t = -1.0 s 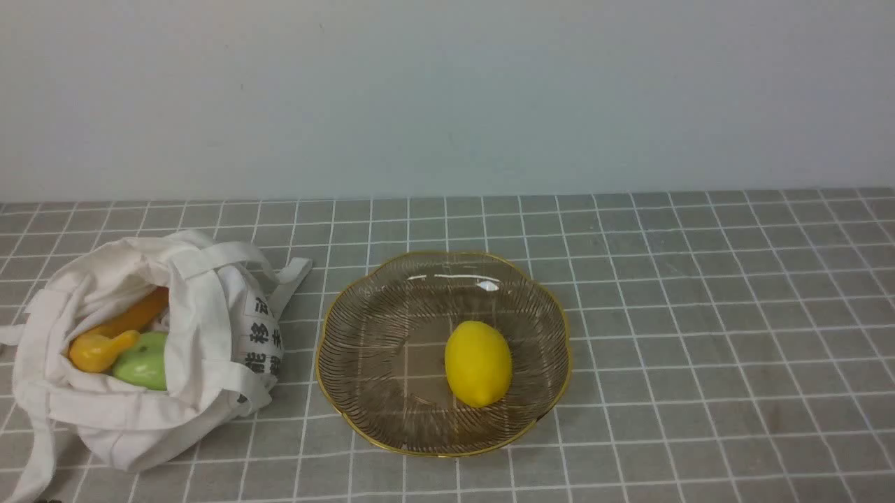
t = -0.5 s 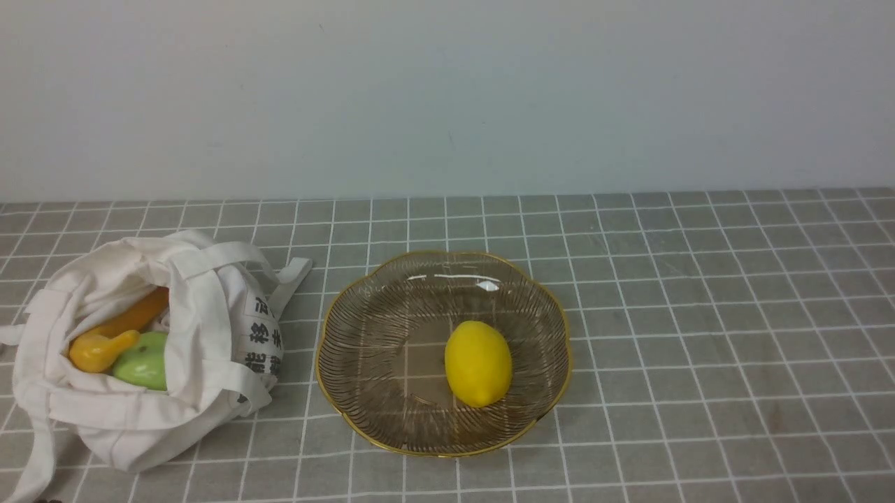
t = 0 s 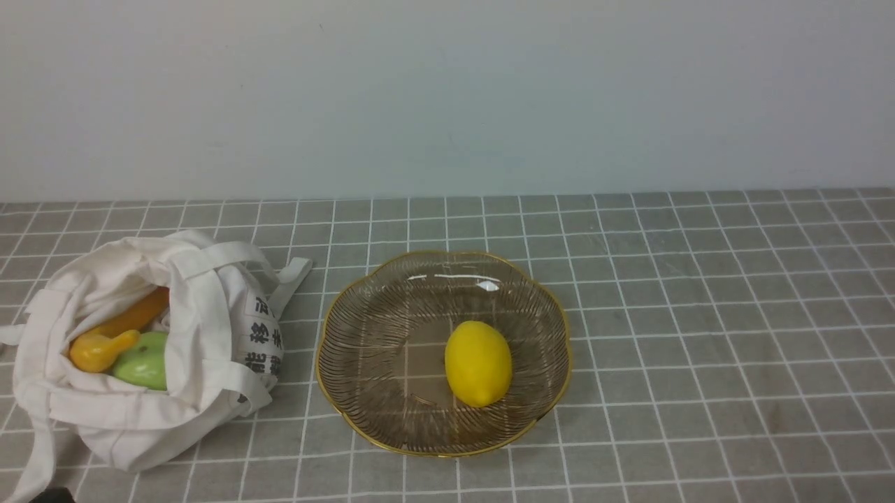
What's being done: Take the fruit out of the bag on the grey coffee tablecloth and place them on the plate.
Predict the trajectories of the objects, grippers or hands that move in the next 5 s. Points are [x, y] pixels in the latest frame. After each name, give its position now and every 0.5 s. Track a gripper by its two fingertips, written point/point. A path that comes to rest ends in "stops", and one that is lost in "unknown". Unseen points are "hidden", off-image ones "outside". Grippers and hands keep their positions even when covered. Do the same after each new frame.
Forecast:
yellow banana: [122, 330] [122, 330] [122, 330] [122, 330] [122, 330] [121, 331] [119, 334] [116, 339] [115, 345] [98, 377] [256, 362]
white cloth tote bag: [150, 349] [150, 349] [150, 349] [150, 349] [150, 349] [150, 349] [150, 350] [153, 354] [157, 361] [159, 362] [178, 361]
green apple: [148, 366] [148, 366] [148, 366] [148, 366] [148, 366] [148, 366] [150, 367] [157, 372] [165, 383] [166, 383] [182, 363]
red-orange fruit: hidden hidden hidden hidden hidden hidden [176, 301] [183, 304] [194, 309] [194, 310] [252, 327]
robot's left gripper: outside outside [54, 301]/[54, 301] [40, 364]/[42, 365] [70, 331]/[92, 335] [80, 323]/[143, 348] [111, 335]/[139, 346] [108, 300]/[116, 302] [105, 315]/[114, 316] [81, 336]/[92, 335] [230, 316]/[239, 315]

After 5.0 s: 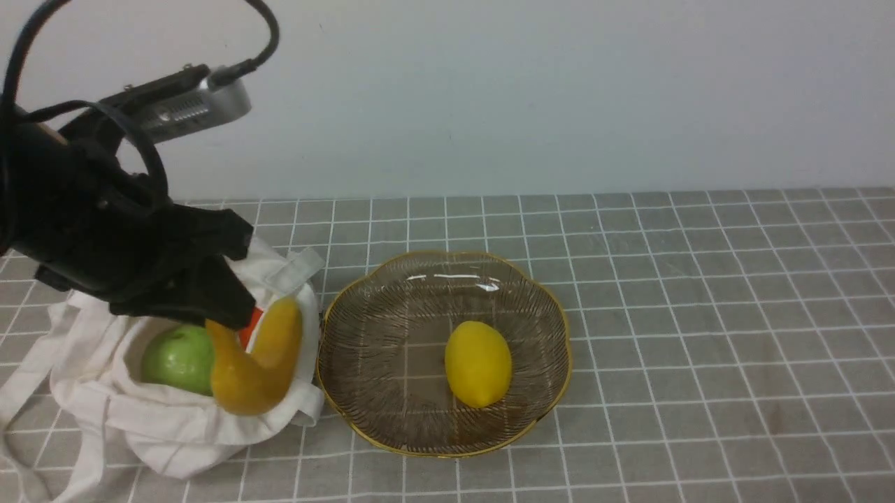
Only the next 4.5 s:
yellow banana: [256, 362] [344, 359] [385, 293] [424, 377] stops
robot's left gripper: [230, 316]/[239, 315] [316, 334]/[323, 334] [365, 262]/[375, 262] [360, 281]/[402, 284] [167, 150]/[167, 150] outside outside outside outside outside

